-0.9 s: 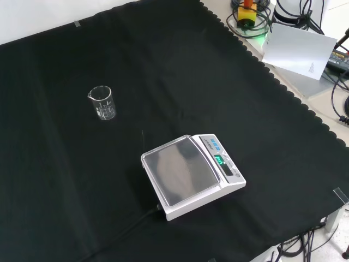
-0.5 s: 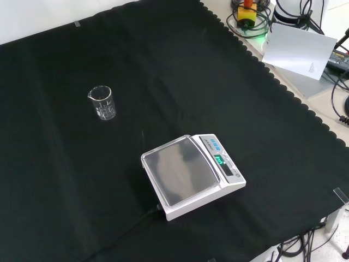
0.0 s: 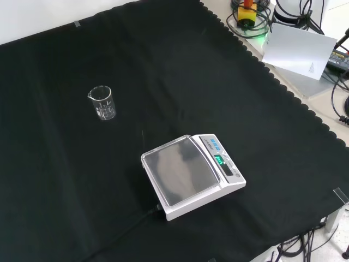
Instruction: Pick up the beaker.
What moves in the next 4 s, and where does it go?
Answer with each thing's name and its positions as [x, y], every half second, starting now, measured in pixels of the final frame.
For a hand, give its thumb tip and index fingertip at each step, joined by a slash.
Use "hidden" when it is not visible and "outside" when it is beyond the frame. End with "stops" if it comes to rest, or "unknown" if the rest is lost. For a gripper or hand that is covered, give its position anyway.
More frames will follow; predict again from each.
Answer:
white five-fingered robot hand: outside outside outside outside [118, 83]/[70, 75] [115, 97]/[69, 91] [117, 103]/[73, 98] [115, 105]/[75, 103] [115, 107]/[77, 106]

